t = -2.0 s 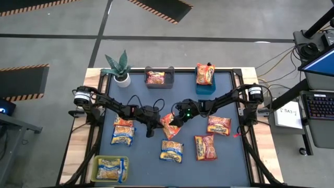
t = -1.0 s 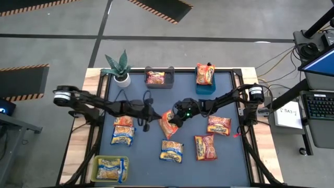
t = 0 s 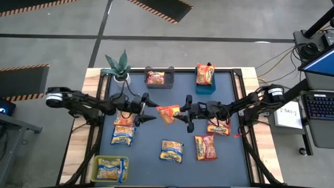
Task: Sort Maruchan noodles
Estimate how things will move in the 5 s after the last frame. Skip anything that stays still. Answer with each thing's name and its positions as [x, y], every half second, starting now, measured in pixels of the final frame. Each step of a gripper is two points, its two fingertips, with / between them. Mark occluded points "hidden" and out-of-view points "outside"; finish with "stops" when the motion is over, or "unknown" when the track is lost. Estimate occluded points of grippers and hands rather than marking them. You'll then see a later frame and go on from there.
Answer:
orange noodle packet: [169, 114] [169, 111] [169, 111] [170, 111] [172, 111] [172, 110] [174, 111] [181, 104] [190, 92] [200, 80] [202, 78]
robot's left gripper: [159, 107]/[156, 117] [169, 108]/[167, 117] [170, 111]/[169, 114] [170, 112]/[169, 115] [172, 112]/[172, 115] [173, 111]/[173, 114] [173, 109]/[173, 115] [161, 100]/[160, 110] [156, 99]/[155, 109] stops
robot's right gripper: [174, 115]/[174, 111] [173, 113]/[173, 109] [174, 113]/[174, 109] [177, 112]/[178, 105] [174, 112]/[175, 104] [171, 114]/[171, 108] [172, 111]/[172, 109] [184, 97]/[184, 95] [200, 75]/[201, 73] [204, 77]/[204, 75] [205, 73]/[205, 71]

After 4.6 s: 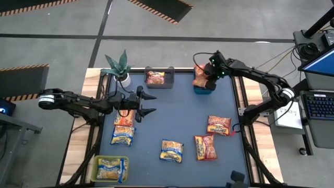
robot's left gripper: [156, 98]/[156, 109] [156, 99]/[156, 109] [156, 98]/[156, 109] [156, 98]/[156, 109] [156, 98]/[156, 109] [156, 95]/[157, 104] [154, 98]/[156, 107] [124, 107]/[130, 113] [120, 111]/[127, 116] [128, 126]/[135, 130] [127, 127]/[135, 133]
robot's right gripper: [204, 77]/[205, 75] [205, 72]/[206, 71] [205, 76]/[206, 74] [206, 75]/[206, 74] [204, 75]/[206, 72] [194, 76]/[195, 74] [188, 84]/[188, 82] [189, 83]/[189, 82] stops

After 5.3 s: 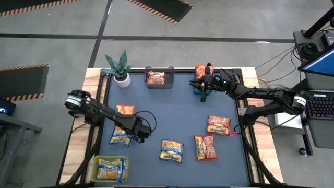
blue and yellow noodle packet: [122, 136] [121, 131] hidden [125, 128] [109, 153] hidden hidden hidden hidden hidden hidden
robot's left gripper: [127, 129]/[134, 135] [130, 131]/[132, 133] [137, 127]/[138, 128] [139, 129]/[139, 130] [121, 149]/[122, 150] [122, 156]/[123, 156] [127, 158]/[128, 158] [124, 159]/[127, 160] [125, 159]/[130, 161] [121, 160]/[126, 162] [118, 162]/[122, 164]

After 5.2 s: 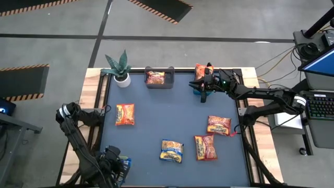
orange noodle packet: [125, 114] [125, 114] [125, 114] [125, 114] [125, 114] [125, 114] [125, 114] [133, 116] [154, 121] stops
robot's left gripper: [115, 162]/[119, 164] [116, 165]/[118, 167] [128, 149]/[131, 151] [129, 136]/[131, 139] [124, 120]/[125, 122] [136, 121]/[137, 123] [127, 110]/[128, 112] [132, 111]/[133, 113] [154, 113]/[155, 116] [148, 118]/[148, 121] [148, 119]/[148, 122]
robot's right gripper: [189, 83]/[190, 81] [189, 83]/[190, 82] [189, 83]/[190, 82] [189, 87]/[189, 86] [190, 93]/[190, 92] [190, 98]/[190, 97] [190, 100]/[190, 99] [190, 100]/[190, 99] [190, 97]/[190, 96] [182, 101]/[182, 99] [168, 106]/[168, 105]

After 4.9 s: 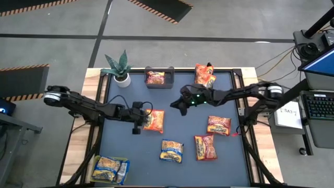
orange noodle packet: [154, 121] [153, 121] [152, 121] [152, 121] [152, 121] [152, 121] [151, 121] [160, 113] [174, 102] [188, 90] [202, 79]
robot's left gripper: [148, 118]/[148, 121] [147, 120]/[147, 122] [146, 120]/[146, 123] [147, 120]/[147, 123] [147, 120]/[147, 123] [147, 120]/[148, 123] [146, 115]/[146, 122] [144, 108]/[144, 115] [143, 106]/[143, 113] [144, 106]/[144, 114] [145, 105]/[146, 112]
robot's right gripper: [170, 105]/[170, 104] [164, 112]/[166, 109] [158, 115]/[161, 111] [154, 115]/[157, 111] [153, 118]/[155, 114] [153, 117]/[154, 115] [153, 117]/[154, 115] [159, 109]/[159, 108] [179, 89]/[179, 87] [199, 75]/[200, 73] [201, 77]/[202, 75]

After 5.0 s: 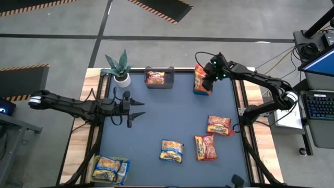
robot's right gripper: [201, 77]/[202, 75] [202, 74]/[203, 72] [202, 75]/[204, 71] [203, 75]/[206, 72] [206, 80]/[206, 80] [206, 76]/[206, 75] [203, 77]/[206, 75] [206, 86]/[206, 86] [205, 87]/[205, 87] [202, 88]/[202, 88] [184, 118]/[184, 118]

